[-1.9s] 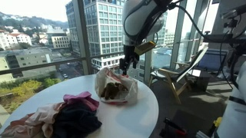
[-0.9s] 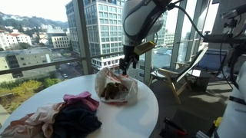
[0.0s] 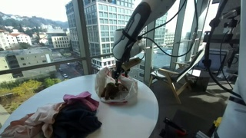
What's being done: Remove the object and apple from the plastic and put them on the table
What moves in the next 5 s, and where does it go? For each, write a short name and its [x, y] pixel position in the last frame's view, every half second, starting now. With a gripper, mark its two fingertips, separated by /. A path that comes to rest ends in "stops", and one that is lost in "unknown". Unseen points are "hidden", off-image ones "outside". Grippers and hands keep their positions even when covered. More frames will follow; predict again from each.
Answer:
brown plush reindeer: [113, 90] [113, 90] [113, 90] [113, 91] [113, 91] [110, 90] [108, 86] [101, 82] [91, 81] [76, 82] [66, 89]
magenta cloth: [81, 100] [81, 100] [81, 100] [81, 100] [81, 100] [81, 100] [81, 100] [81, 100] [81, 101] [77, 100] [76, 100]
gripper: [126, 77]/[117, 82] [122, 81]/[114, 85] [122, 85]/[114, 89] [120, 86]/[117, 88] [120, 87]/[120, 88] [118, 85]/[117, 85] [114, 78]/[114, 78] [106, 72]/[106, 72] [94, 70]/[94, 70] [73, 67]/[73, 67] [66, 80]/[66, 80]

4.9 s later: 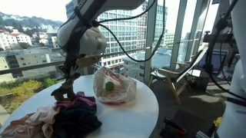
brown plush reindeer: [66, 89] [68, 90] [71, 92] stops
gripper: [67, 77]/[67, 77] [69, 80]/[62, 83] [96, 72]/[86, 76] [112, 77]/[103, 81] [115, 80]/[106, 84] [118, 83]/[109, 87] [117, 83]/[109, 87] [116, 83]/[108, 87] [113, 84]/[107, 87] stops

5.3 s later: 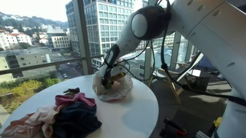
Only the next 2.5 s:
green apple: [108, 85] [108, 82] [104, 80] [93, 84] [81, 100] [69, 115]
gripper: [112, 84]/[106, 87] [113, 83]/[107, 86] [112, 77]/[105, 79] [98, 81]/[92, 86] [77, 94]/[72, 103] [75, 108]/[73, 119]

